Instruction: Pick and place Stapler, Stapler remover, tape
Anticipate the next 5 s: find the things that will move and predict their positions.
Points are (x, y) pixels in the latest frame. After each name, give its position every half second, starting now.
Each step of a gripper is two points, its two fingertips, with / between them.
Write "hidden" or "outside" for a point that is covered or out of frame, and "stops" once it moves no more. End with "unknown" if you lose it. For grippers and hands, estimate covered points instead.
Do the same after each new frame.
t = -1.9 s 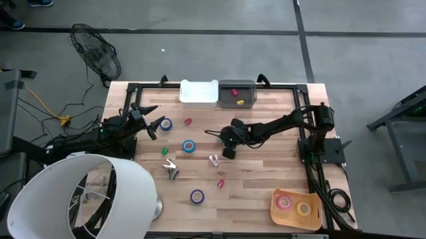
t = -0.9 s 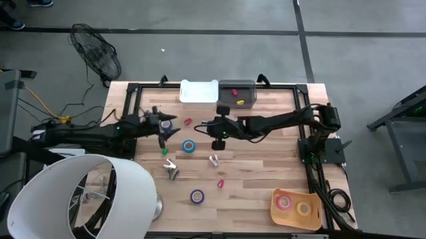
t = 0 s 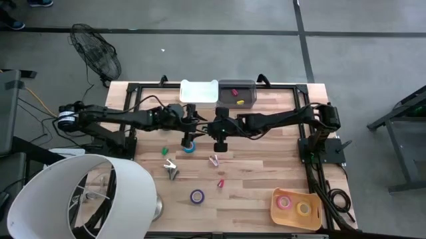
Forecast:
small green stapler: (208, 125) (208, 125) (208, 125) (208, 125) (205, 112) hidden hidden hidden hidden hidden (189, 100)
robot's left gripper: (207, 121)/(205, 134) (207, 119)/(206, 131) (207, 122)/(206, 128) (207, 123)/(206, 127) (201, 108)/(202, 112) (194, 94)/(197, 97) (198, 90)/(200, 94) (194, 88)/(199, 95) (196, 92)/(202, 102) (188, 108)/(192, 119) (184, 118)/(189, 128)
robot's right gripper: (209, 132)/(209, 128) (210, 129)/(210, 126) (209, 129)/(210, 125) (210, 129)/(210, 123) (221, 125)/(223, 118) (234, 117)/(237, 110) (236, 115)/(239, 108) (239, 115)/(242, 108) (244, 105)/(247, 98) (247, 100)/(250, 93) (247, 101)/(250, 94)

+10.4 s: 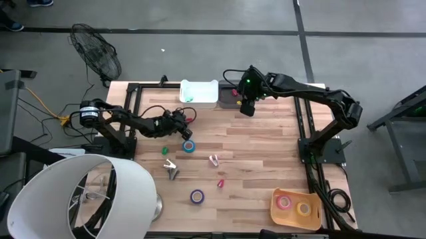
small pink stapler: (189, 120) (188, 120) (189, 121) (191, 121) (198, 117) (215, 107) (221, 103) stops
robot's left gripper: (185, 123)/(188, 126) (183, 121)/(187, 127) (184, 122)/(187, 127) (185, 123)/(187, 125) (198, 118)/(199, 121) (215, 104)/(216, 108) (221, 102)/(222, 105) stops
robot's right gripper: (241, 101)/(243, 94) (241, 102)/(243, 94) (240, 101)/(243, 94) (240, 102)/(242, 95) (234, 107)/(233, 100) (227, 112)/(225, 104) (226, 107)/(225, 98) (224, 106)/(224, 101) (225, 104)/(225, 101) stops

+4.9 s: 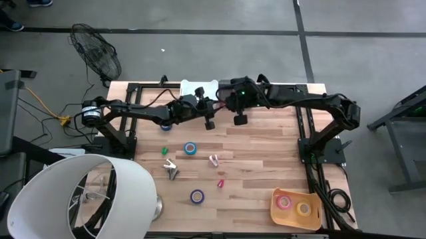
small pink stapler: (222, 104) hidden (236, 90) (235, 91) (232, 91) hidden hidden (234, 100) stops
robot's left gripper: (221, 101)/(222, 105) (216, 98)/(219, 103) (207, 100)/(211, 108) (202, 98)/(206, 107) (196, 97)/(200, 106) (196, 98)/(200, 107) (195, 99)/(199, 107) (181, 109)/(186, 117) (169, 118)/(174, 125) (166, 121)/(172, 128) (166, 124)/(171, 130)
robot's right gripper: (226, 104)/(226, 102) (232, 99)/(232, 97) (238, 91)/(239, 90) (236, 90)/(237, 89) (233, 92)/(235, 91) (234, 97)/(236, 95) (233, 98)/(237, 95) (235, 90)/(241, 86) (243, 90)/(248, 85) stops

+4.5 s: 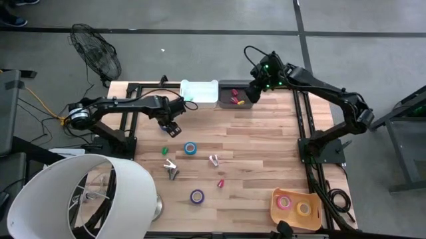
dark blue tape roll: (166, 124) hidden hidden (193, 117) (207, 106) (220, 98) (222, 97) (222, 97) (222, 97) (224, 98) (229, 101)
robot's left gripper: (166, 121)/(172, 128) (166, 124)/(171, 130) (168, 128)/(171, 132) (180, 129)/(181, 130) (213, 108)/(213, 110) (223, 101)/(223, 103) (224, 102)/(223, 104) (224, 101)/(223, 103) (224, 101)/(223, 103) (224, 96)/(223, 104) (215, 92)/(216, 103)
robot's right gripper: (245, 90)/(249, 85) (245, 91)/(250, 86) (246, 93)/(251, 87) (245, 95)/(249, 88) (240, 96)/(242, 90) (228, 97)/(227, 89) (222, 96)/(222, 86) (222, 93)/(221, 89) (222, 93)/(222, 91) (223, 95)/(223, 93) (229, 98)/(229, 97)

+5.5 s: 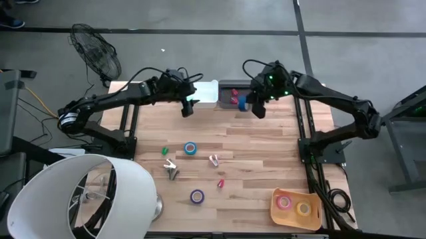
dark blue tape roll: (243, 104) (257, 131) (269, 153) hidden hidden hidden hidden hidden (305, 209) stops
robot's left gripper: (196, 89)/(199, 100) (191, 90)/(194, 101) (191, 91)/(194, 101) (191, 91)/(194, 101) (191, 91)/(194, 101) (191, 91)/(193, 102) (191, 91)/(193, 102) (190, 93)/(192, 104) (186, 99)/(188, 109) (184, 113)/(187, 121) (185, 130)/(189, 138)
robot's right gripper: (243, 101)/(244, 100) (257, 127)/(258, 126) (278, 155)/(278, 154) (294, 184)/(295, 183) (309, 198)/(309, 197) (308, 201)/(309, 200) (308, 207)/(309, 202) (304, 207)/(306, 200) (285, 170)/(288, 165) (270, 141)/(273, 136) (260, 119)/(264, 114)

